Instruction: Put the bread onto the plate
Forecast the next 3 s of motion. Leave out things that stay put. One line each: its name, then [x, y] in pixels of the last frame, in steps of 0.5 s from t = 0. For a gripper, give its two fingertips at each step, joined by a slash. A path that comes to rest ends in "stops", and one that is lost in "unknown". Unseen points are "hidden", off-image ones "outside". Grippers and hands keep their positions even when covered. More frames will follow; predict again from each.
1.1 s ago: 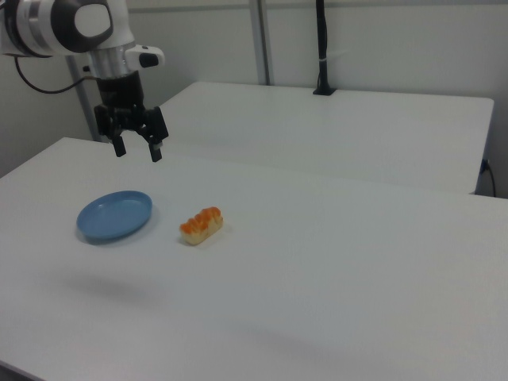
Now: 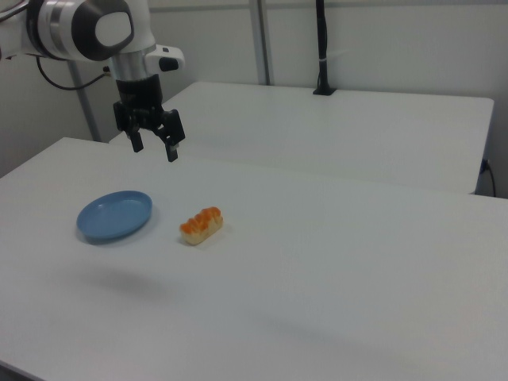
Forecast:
orange-topped bread: [202, 225] [202, 225] [202, 225] [202, 225] [189, 224] [155, 220] [122, 216]
gripper: [173, 160]/[141, 152] [192, 173]/[164, 163] [206, 211]/[182, 200] [209, 225]/[189, 216] [201, 217]/[196, 216] [149, 196]/[144, 194] [122, 208]/[111, 205]

